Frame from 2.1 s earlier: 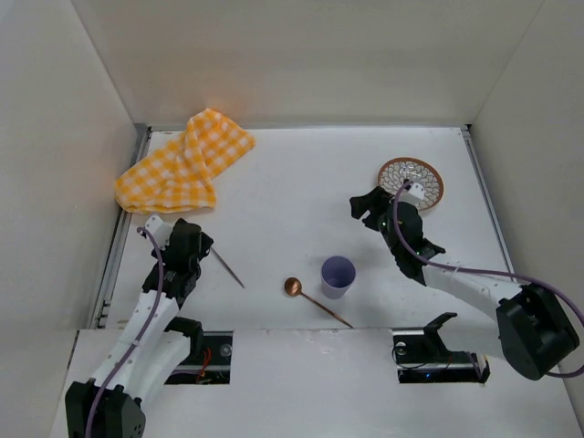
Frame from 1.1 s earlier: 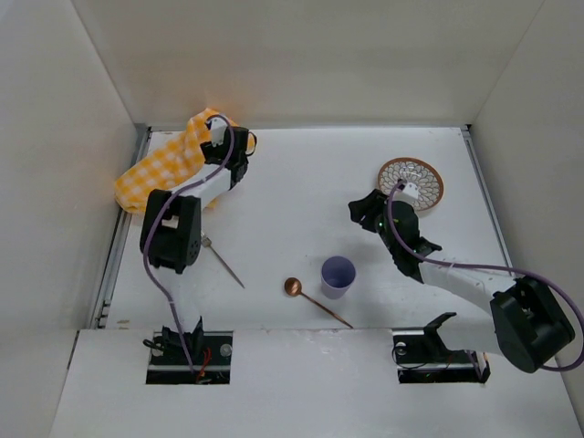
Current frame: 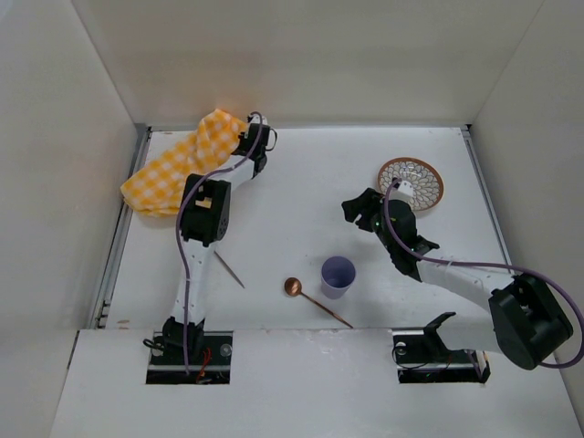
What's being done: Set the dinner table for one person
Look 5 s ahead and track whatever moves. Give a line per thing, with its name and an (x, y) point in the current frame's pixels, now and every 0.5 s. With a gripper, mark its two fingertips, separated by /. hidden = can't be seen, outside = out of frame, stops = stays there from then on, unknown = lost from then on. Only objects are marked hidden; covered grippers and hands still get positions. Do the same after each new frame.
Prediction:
yellow checkered cloth: (192, 167) (256, 165) (256, 165) (256, 165) (256, 165) (257, 165) (271, 166) (322, 171) (294, 172) (285, 181) (285, 182)
robot's left gripper: (243, 157)/(248, 158) (310, 161)/(326, 167) (295, 169)/(311, 174) (295, 196)/(310, 208) (288, 203)/(302, 215) (283, 201)/(294, 211) (298, 199)/(301, 201) (296, 93)/(301, 94) (229, 201)/(233, 200) (220, 215)/(224, 213) (217, 229)/(221, 226)
robot's right gripper: (344, 202)/(359, 208) (346, 198)/(363, 204) (357, 194)/(373, 201) (357, 192)/(374, 200) (360, 190)/(376, 198) (359, 190)/(376, 197) (363, 189)/(379, 196) (364, 190)/(381, 197) (350, 193)/(370, 201) (342, 212)/(362, 222) (344, 225)/(351, 230)

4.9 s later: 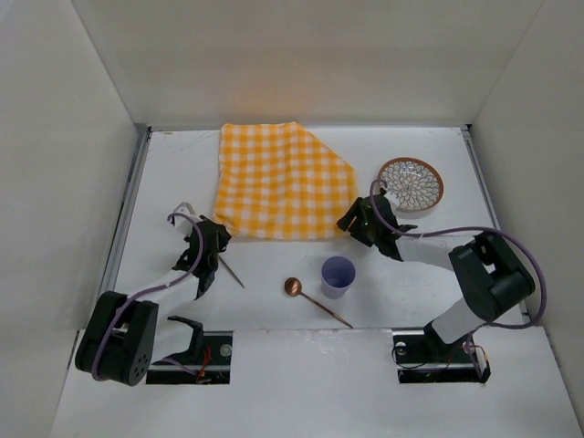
yellow checkered cloth: (285, 183) (291, 180) (303, 180) (308, 181) (308, 181) (308, 182) (311, 178) (303, 145) (294, 89) (295, 172) (298, 186)
robot's left gripper: (218, 228)/(222, 225) (222, 226)/(226, 222) (214, 213)/(225, 202) (248, 223)/(262, 216) (245, 244)/(260, 237) (250, 238)/(254, 237) (229, 175)/(232, 173) (209, 102)/(212, 99) (194, 65)/(196, 62) (226, 225)/(229, 223) (227, 235)/(229, 233)
robot's right gripper: (339, 223)/(354, 232) (360, 198)/(361, 198) (379, 189)/(379, 189) (378, 200)/(378, 200) (377, 201)/(377, 201) (377, 203)/(378, 203) (388, 172)/(388, 172) (384, 89)/(384, 89) (384, 43)/(384, 43) (362, 208)/(362, 208) (363, 227)/(363, 227)

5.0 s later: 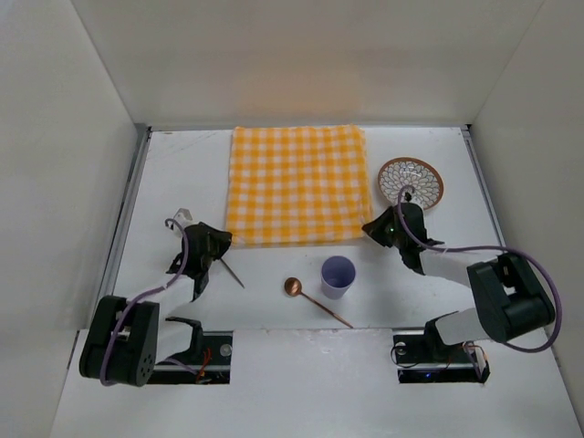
yellow checkered cloth: (298, 186) (300, 201) (301, 208) stops
floral patterned plate: (411, 184) (411, 184) (411, 184) (411, 184) (411, 184) (411, 184) (411, 184) (401, 177) (363, 152) (295, 191) (292, 206)
robot's left gripper: (227, 235)/(229, 233) (225, 252)/(228, 250) (221, 269)/(226, 265) (221, 246)/(234, 239) (246, 228)/(250, 227) (242, 216)/(250, 213) (240, 216)/(250, 212) (240, 216)/(249, 212) (238, 217)/(248, 213) stops
robot's right gripper: (363, 227)/(363, 227) (367, 241)/(367, 241) (371, 253)/(374, 255) (379, 232)/(392, 241) (391, 211)/(396, 215) (426, 201)/(434, 214) (421, 201)/(425, 209) (422, 203)/(422, 203) (388, 167)/(388, 167) (319, 195)/(319, 196) (317, 209)/(317, 209)

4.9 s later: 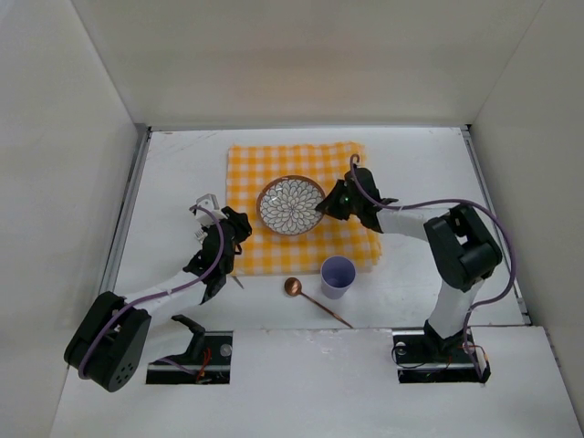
purple cup: (338, 276) (338, 276) (338, 276) (338, 276) (338, 278) (339, 250) (343, 165) (344, 154) stops
robot's right gripper: (317, 208)/(317, 208) (311, 204)/(321, 211) (345, 204)/(350, 205) (351, 256)/(363, 253) (350, 267)/(351, 266) (353, 239)/(353, 239) (364, 153)/(364, 153) (359, 150)/(359, 150) (358, 144)/(361, 144) (359, 146)/(368, 147) (313, 242)/(313, 242)

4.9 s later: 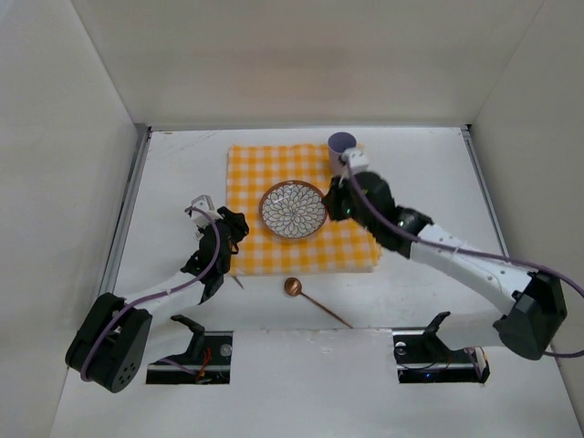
copper spoon: (316, 302) (316, 302) (314, 301) (313, 291) (336, 233) (346, 212) stops
robot's left gripper: (231, 219)/(241, 214) (230, 218)/(240, 212) (228, 217)/(239, 212) (226, 218)/(237, 212) (227, 218)/(238, 213) (228, 220)/(238, 214) (227, 220)/(237, 214) (221, 223)/(224, 221) (207, 256)/(215, 250) (210, 258)/(217, 252) (213, 257)/(217, 253)
robot's right gripper: (324, 199)/(324, 199) (317, 304)/(321, 301) (320, 311)/(323, 307) (320, 296)/(320, 296) (347, 216)/(347, 216) (348, 219)/(348, 219) (342, 218)/(353, 219) (351, 216)/(351, 216) (339, 226)/(341, 226) (335, 230)/(337, 230) (332, 232)/(336, 232)

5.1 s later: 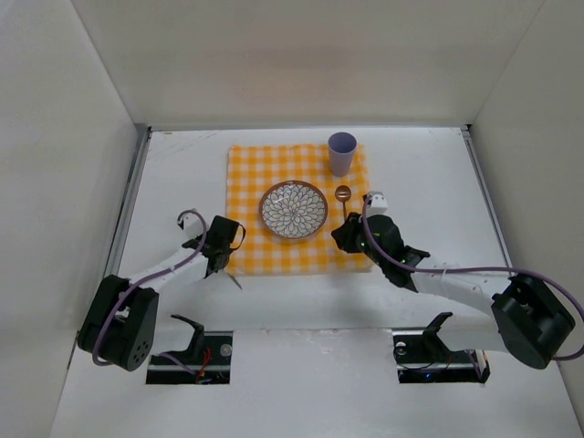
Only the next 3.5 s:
silver fork: (218, 261) (211, 239) (237, 225) (247, 221) stops
robot's left gripper: (212, 256)/(215, 254) (205, 229)/(209, 227) (244, 217)/(248, 217) (246, 214)/(250, 214) (246, 215)/(249, 216) (245, 217)/(251, 217) (232, 200)/(249, 198) (178, 252)/(194, 235)
robot's right gripper: (332, 232)/(336, 232) (339, 226)/(343, 227) (345, 224)/(350, 224) (345, 227)/(349, 227) (344, 228)/(348, 228) (343, 228)/(350, 228) (342, 222)/(356, 224) (371, 213)/(386, 220)

